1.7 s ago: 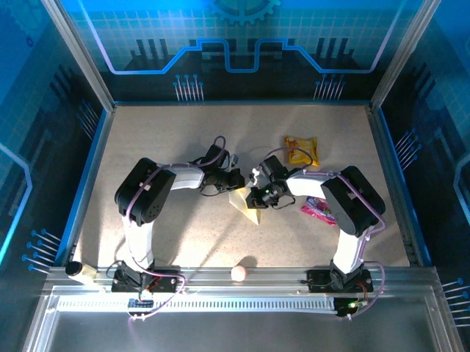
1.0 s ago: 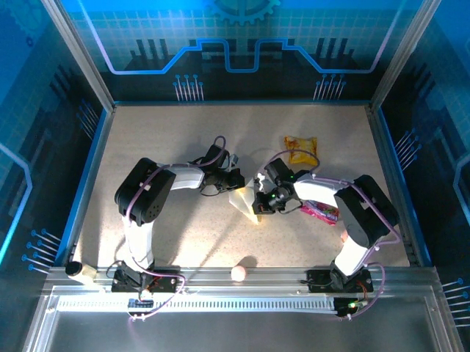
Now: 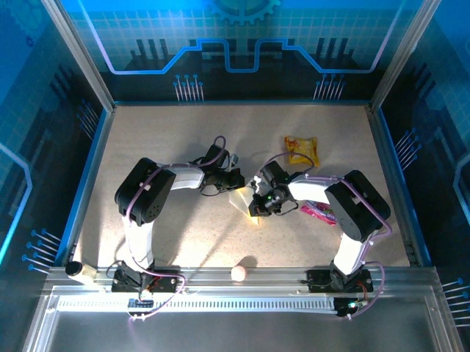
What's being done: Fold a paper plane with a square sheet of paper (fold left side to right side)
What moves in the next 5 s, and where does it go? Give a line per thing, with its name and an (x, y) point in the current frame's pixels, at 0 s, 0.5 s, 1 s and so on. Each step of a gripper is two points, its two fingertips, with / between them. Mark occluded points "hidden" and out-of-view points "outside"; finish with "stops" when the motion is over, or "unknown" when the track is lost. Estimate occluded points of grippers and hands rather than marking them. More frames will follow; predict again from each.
robot's left gripper: (243, 186)/(244, 186) (243, 186)/(244, 186) (243, 185)/(244, 185) (244, 186)/(244, 186) (242, 181)/(242, 181) (252, 198)/(252, 198) (252, 200)/(252, 200) (251, 198)/(251, 198) (242, 182)/(243, 182) (232, 168)/(233, 167) (219, 187)/(226, 185)
robot's right gripper: (251, 216)/(251, 216) (257, 222)/(257, 222) (259, 219)/(259, 219) (251, 210)/(252, 210) (253, 212)/(253, 212) (253, 212)/(253, 212) (253, 212)/(253, 212) (253, 212)/(254, 212) (253, 212)/(254, 212) (253, 212)/(254, 212) (253, 191)/(260, 191)

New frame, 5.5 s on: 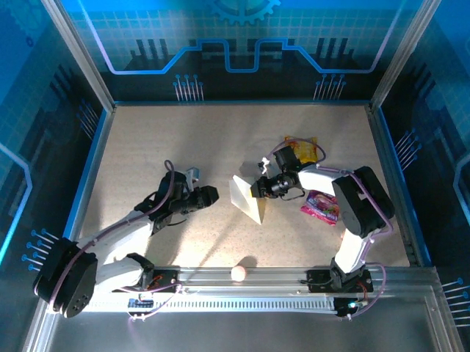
folded white paper: (246, 197) (245, 195) (241, 174) (242, 173) (238, 173) (239, 172) (241, 169) (243, 170) (244, 171) (247, 167) (261, 187)
robot's left gripper: (211, 197)/(219, 194) (209, 192)/(219, 188) (215, 171)/(221, 167) (230, 165)/(234, 164) (238, 165)/(240, 165) (239, 164)/(240, 164) (241, 161)/(241, 161) (244, 162)/(244, 162) (242, 160)/(244, 160) (196, 161)/(205, 160) (162, 177)/(175, 174)
robot's right gripper: (251, 195)/(256, 195) (253, 195)/(253, 195) (257, 170)/(257, 170) (254, 174)/(254, 174) (248, 174)/(249, 174) (250, 172)/(252, 171) (259, 180)/(264, 179) (253, 180)/(256, 179) (253, 177)/(253, 177) (255, 175)/(255, 175) (270, 186)/(271, 185)

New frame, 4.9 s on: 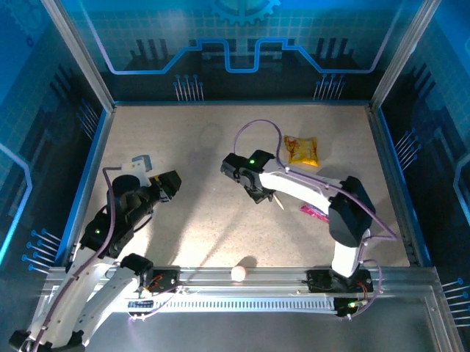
folded white paper: (263, 185) (253, 196) (253, 194) (254, 194) (256, 194) (242, 195) (232, 195) (237, 196) stops
robot's left gripper: (165, 176)/(177, 172) (163, 179)/(176, 175) (189, 185)/(199, 181) (234, 194)/(243, 191) (247, 193)/(253, 190) (248, 188)/(249, 188) (231, 184)/(232, 184) (233, 188)/(233, 188) stops
robot's right gripper: (270, 188)/(270, 188) (254, 201)/(259, 194) (248, 202)/(266, 194) (266, 187)/(290, 187) (286, 178)/(307, 185) (277, 178)/(296, 183) (251, 189)/(266, 192) (243, 194)/(257, 196) (242, 189)/(250, 191) (246, 188)/(252, 188) (246, 185)/(250, 185)

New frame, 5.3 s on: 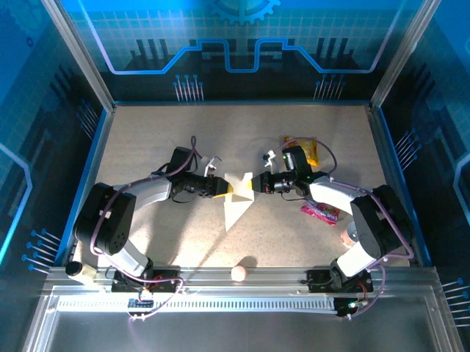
robot's left gripper: (229, 192)/(233, 190) (217, 182)/(226, 184) (232, 211)/(242, 220) (234, 212)/(244, 224) (234, 212)/(241, 222) (236, 215)/(238, 217) (238, 216)/(238, 217) (238, 207)/(238, 207) (247, 206)/(247, 206) (245, 204)/(245, 203) (244, 202)/(244, 201)
robot's right gripper: (249, 186)/(249, 186) (255, 199)/(255, 199) (254, 191)/(254, 191) (252, 191)/(252, 191) (251, 191)/(251, 191) (251, 192)/(252, 192) (262, 177)/(269, 181) (278, 180)/(290, 186) (269, 185)/(281, 190) (254, 188)/(266, 193) (250, 186)/(260, 190)

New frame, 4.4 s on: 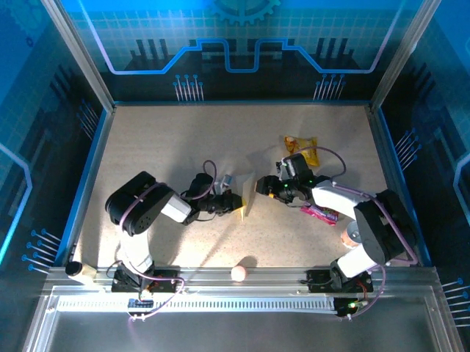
robot's left gripper: (245, 204)/(246, 203) (244, 202)/(244, 202) (243, 200)/(243, 200) (242, 200)/(242, 200) (241, 201)/(242, 200) (233, 197)/(237, 193) (235, 194)/(239, 191) stops
robot's right gripper: (257, 189)/(269, 194) (251, 186)/(262, 190) (245, 184)/(254, 188) (242, 183)/(249, 186) stops

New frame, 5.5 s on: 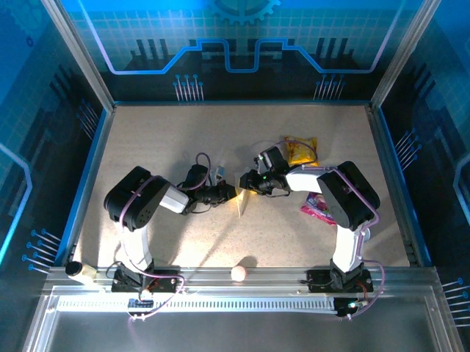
robot's right gripper: (240, 186)/(247, 189) (241, 186)/(247, 189) (240, 185)/(247, 187) (243, 187)/(250, 190) (246, 184)/(253, 187) (248, 183)/(256, 187) (243, 181)/(253, 186) (242, 181)/(252, 185) (243, 181)/(252, 185) (247, 179)/(254, 182) (243, 180)/(246, 181)

